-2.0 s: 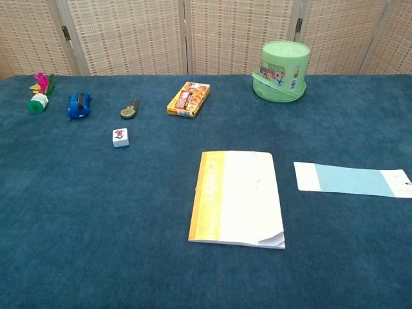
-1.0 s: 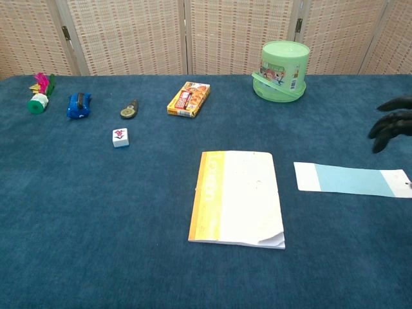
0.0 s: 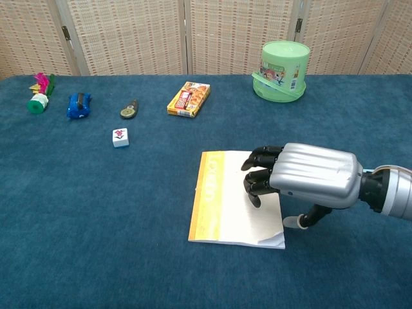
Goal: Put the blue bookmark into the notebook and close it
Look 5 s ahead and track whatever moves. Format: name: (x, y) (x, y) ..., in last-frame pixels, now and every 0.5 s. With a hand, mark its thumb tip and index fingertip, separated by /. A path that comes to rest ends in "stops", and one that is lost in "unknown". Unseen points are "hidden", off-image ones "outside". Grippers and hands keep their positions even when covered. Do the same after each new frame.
white and yellow notebook: (237, 198) (232, 195) (224, 192) (217, 189) (213, 186) (212, 182) (228, 183) (268, 190) (263, 194) (243, 195) (223, 191)
right robot hand: (283, 222)/(258, 207) (276, 221)/(252, 209) (262, 220)/(242, 212) (252, 217)/(238, 212) (244, 209)/(239, 207) (241, 196)/(240, 195) (263, 183)/(262, 182) (306, 169)/(304, 167) (250, 166)/(248, 164) (174, 181)/(173, 179) (146, 165)/(145, 163)

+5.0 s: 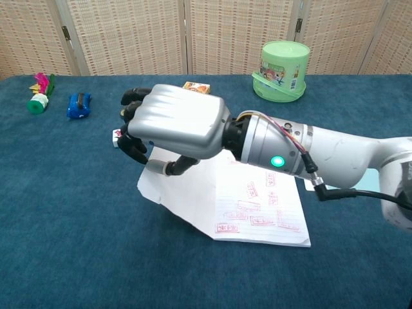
blue bookmark with pink tassel: (361, 180) (361, 180) (361, 180) (361, 180) (361, 180) (361, 180) (361, 180) (362, 178) (351, 157) (308, 105) (258, 103)
right robot hand: (146, 165)/(145, 163) (154, 170)/(74, 110) (254, 135)/(202, 68) (347, 168)/(308, 116) (377, 190)/(343, 149) (376, 198)/(345, 162) (371, 197)/(342, 165) (370, 196)/(342, 165) (359, 174)/(332, 145) (322, 122)/(293, 94) (278, 115)/(243, 90)

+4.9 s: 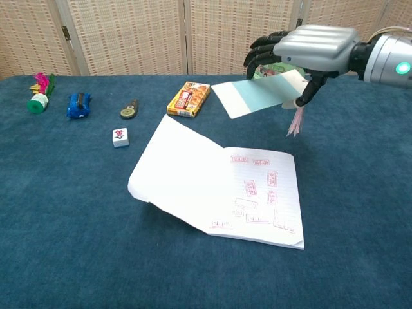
blue bookmark with pink tassel: (261, 93) (246, 141) (244, 180) (244, 186) (242, 190) (241, 191) (241, 191) (241, 191) (241, 191) (238, 191) (234, 191)
right robot hand: (282, 106)/(248, 79) (264, 149)/(225, 132) (264, 178)/(220, 171) (264, 180)/(220, 177) (267, 177)/(212, 173) (264, 154)/(219, 143) (291, 149)/(268, 152) (304, 151)/(285, 155) (297, 151)/(279, 155) (285, 151)/(267, 155) (270, 144)/(253, 145)

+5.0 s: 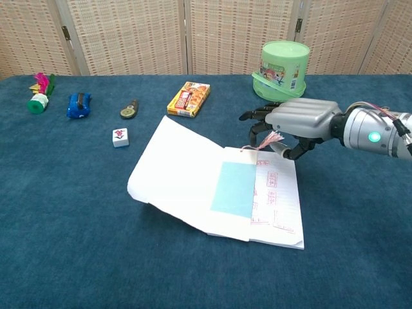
right robot hand: (270, 144)/(253, 145) (245, 185)/(221, 189) (238, 206)/(214, 211) (242, 209)/(218, 214) (244, 212)/(220, 217) (261, 236)/(232, 241) (257, 237)/(230, 241) (256, 234)/(228, 238) (326, 156)/(297, 154) (411, 119)/(377, 96) (411, 126)/(410, 79)
left robot hand: outside outside outside outside outside outside outside outside outside (12, 152)/(40, 90) (73, 171)/(109, 110)

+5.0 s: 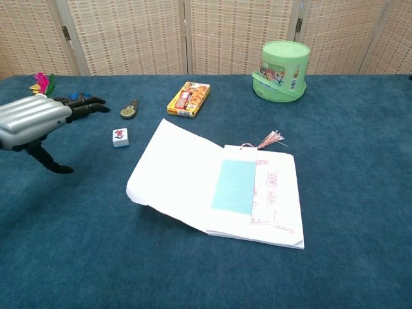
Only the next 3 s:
white and yellow notebook: (217, 188) (217, 188) (234, 183) (257, 188) (258, 192) stops
left robot hand: (73, 171)/(109, 110) (123, 181)/(158, 114) (171, 178)/(223, 97) (249, 178)/(291, 86) (158, 155)/(190, 72) (104, 140)/(129, 63) outside

